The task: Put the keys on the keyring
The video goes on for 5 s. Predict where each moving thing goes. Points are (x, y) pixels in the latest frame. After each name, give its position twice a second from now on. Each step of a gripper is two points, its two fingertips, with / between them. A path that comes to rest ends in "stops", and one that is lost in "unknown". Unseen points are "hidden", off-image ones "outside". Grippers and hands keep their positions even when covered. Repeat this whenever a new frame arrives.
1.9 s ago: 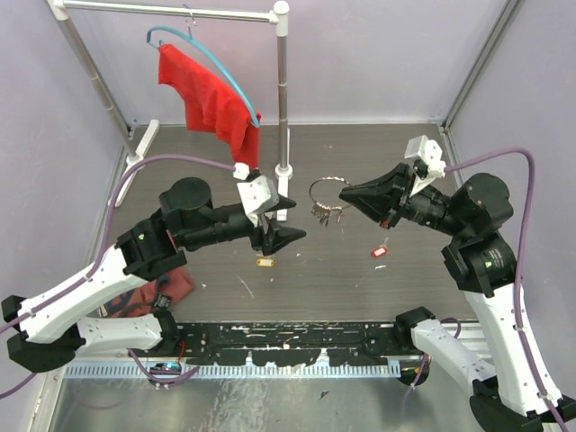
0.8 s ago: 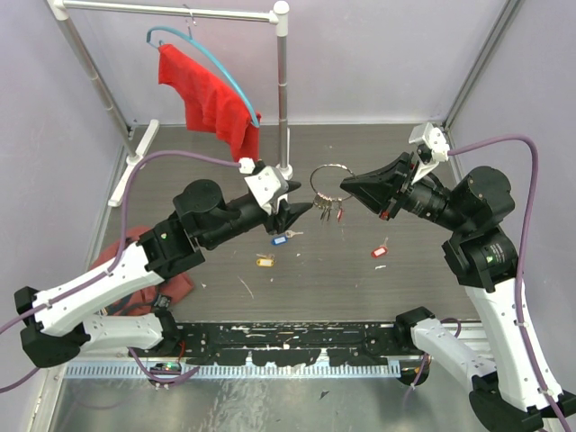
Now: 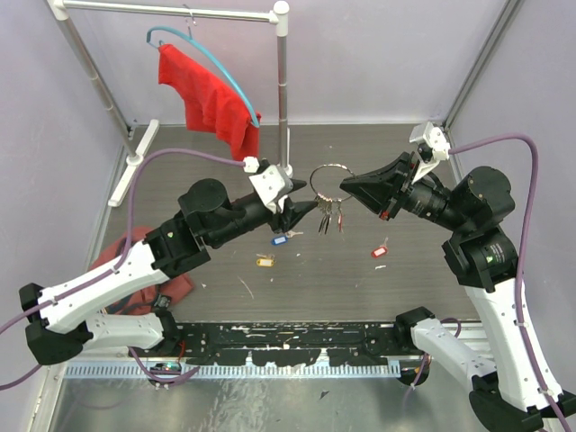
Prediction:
robot's left gripper: (307, 185)/(318, 202) (314, 189)/(318, 196) (317, 194)/(317, 194) (306, 194)/(306, 194) (304, 191)/(304, 191) (313, 187)/(314, 189) (317, 187)/(321, 192) (311, 193)/(318, 203) (315, 192)/(323, 202) (313, 188)/(321, 197) (313, 186)/(322, 196)

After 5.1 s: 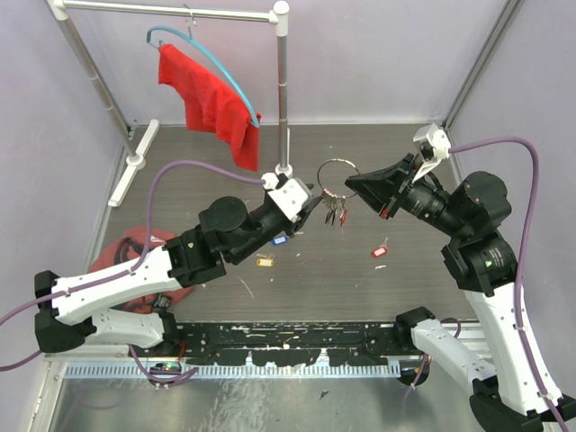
metal keyring with keys: (338, 192) (338, 193) (338, 193) (338, 193) (337, 199) (313, 205) (290, 215) (277, 248) (279, 222) (301, 210) (307, 213)
robot's left gripper: (314, 187)/(322, 196) (317, 187)/(325, 197) (321, 190)/(325, 194) (325, 193)/(325, 193) (318, 200)/(318, 200) (303, 205)/(303, 205) (295, 203)/(295, 203) (261, 220)/(261, 220) (253, 202)/(253, 202) (292, 175)/(292, 175) (300, 180)/(300, 180)
robot's right gripper: (349, 179)/(349, 179) (348, 180)/(349, 179) (348, 180)/(349, 179) (348, 180)/(349, 179) (349, 184)/(349, 184) (347, 186)/(353, 180) (345, 191)/(355, 182) (346, 192)/(357, 183) (348, 192)/(359, 183) (340, 196)/(353, 179) (336, 185)/(345, 172)

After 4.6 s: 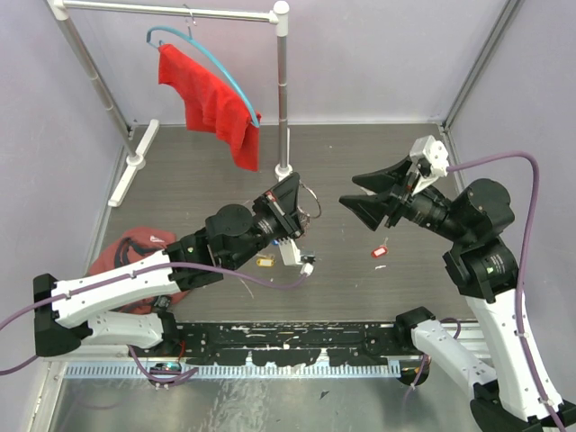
metal keyring with keys: (306, 210) (307, 214) (308, 219) (309, 222) (312, 222) (323, 220) (334, 217) (335, 217) (335, 224) (336, 231) (333, 233)
robot's left gripper: (297, 175)/(297, 175) (300, 182)/(300, 182) (300, 185)/(300, 185) (303, 189)/(303, 189) (306, 187)/(302, 189) (305, 177)/(292, 192) (261, 147)/(290, 189) (285, 183)/(299, 218) (311, 210)/(314, 219) (316, 208)/(319, 233) (322, 214)/(323, 235)
robot's right gripper: (341, 196)/(352, 177) (332, 188)/(344, 173) (304, 211)/(316, 192) (301, 202)/(309, 190) (303, 195)/(304, 194) (321, 195)/(323, 193) (330, 199)/(332, 197) (331, 200)/(332, 198) (330, 208)/(331, 205) (330, 217)/(331, 214) (327, 220)/(327, 217)

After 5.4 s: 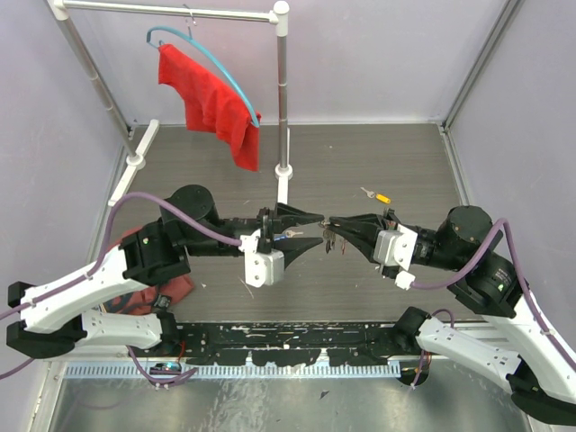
metal keyring with keys: (334, 235) (334, 236) (335, 236) (338, 230) (343, 220) (342, 220) (342, 220) (345, 216) (347, 213) (349, 209) (351, 204)
robot's left gripper: (325, 220)/(324, 240) (325, 221)/(324, 239) (323, 219)/(323, 236) (316, 213)/(318, 232) (322, 211)/(325, 226) (324, 219)/(326, 234) (330, 223)/(330, 236) (333, 211)/(335, 223) (338, 210)/(340, 222) (342, 212)/(345, 222) (334, 207)/(338, 220)
robot's right gripper: (326, 222)/(327, 219) (326, 223)/(327, 220) (328, 223)/(329, 220) (333, 216)/(334, 213) (339, 211)/(340, 209) (339, 211)/(339, 208) (339, 210)/(339, 208) (342, 209)/(342, 207) (342, 206)/(343, 204) (343, 201)/(343, 199) (343, 199)/(343, 197)

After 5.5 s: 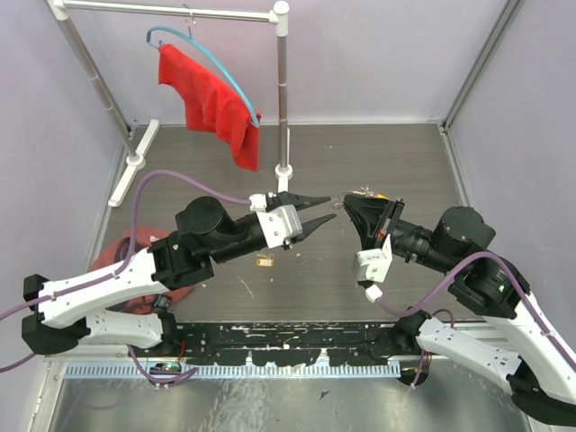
metal keyring with keys: (353, 200) (354, 200) (354, 201) (350, 209) (346, 222) (339, 227) (315, 234) (299, 242) (310, 257) (315, 254) (311, 259)
robot's left gripper: (331, 200)/(336, 214) (338, 203)/(343, 217) (340, 207)/(340, 207) (338, 204)/(338, 204) (335, 204)/(335, 204) (335, 205)/(335, 205) (319, 212)/(319, 212) (307, 222)/(307, 222) (306, 234)/(306, 234) stops
robot's right gripper: (342, 200)/(342, 198) (342, 201)/(343, 199) (343, 201)/(343, 199) (342, 204)/(343, 199) (343, 206)/(344, 200) (341, 212)/(344, 202) (341, 221)/(349, 204) (311, 224)/(317, 210) (313, 236)/(318, 218) (307, 240)/(311, 224) (307, 236)/(307, 236)

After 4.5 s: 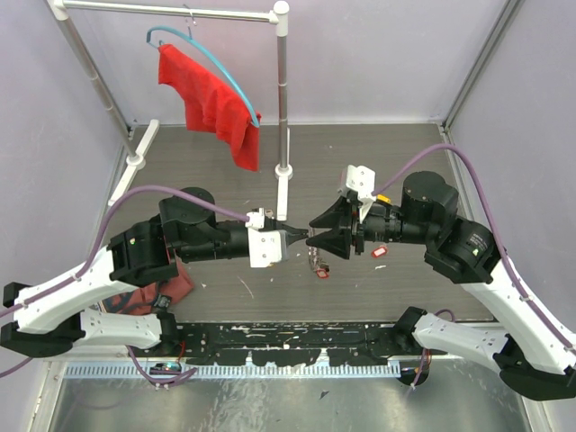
metal keyring with keys: (316, 254) (311, 260) (314, 248) (324, 208) (315, 195) (317, 196) (317, 205) (308, 203) (296, 204) (288, 205) (288, 205)
robot's left gripper: (309, 234)/(309, 234) (308, 233)/(308, 233) (305, 216)/(308, 236) (312, 189)/(327, 218) (319, 172)/(333, 188) (323, 173)/(330, 181) (328, 179)/(328, 179) (318, 198)/(318, 198) (301, 199)/(301, 199) stops
robot's right gripper: (307, 240)/(310, 224) (307, 236)/(307, 236) (316, 222)/(316, 222) (327, 178)/(327, 178) (328, 174)/(328, 174) (328, 174)/(328, 174) (328, 176)/(330, 174) (352, 178)/(369, 164) (341, 207)/(357, 185) (312, 199)/(326, 187) (315, 198)/(322, 192)

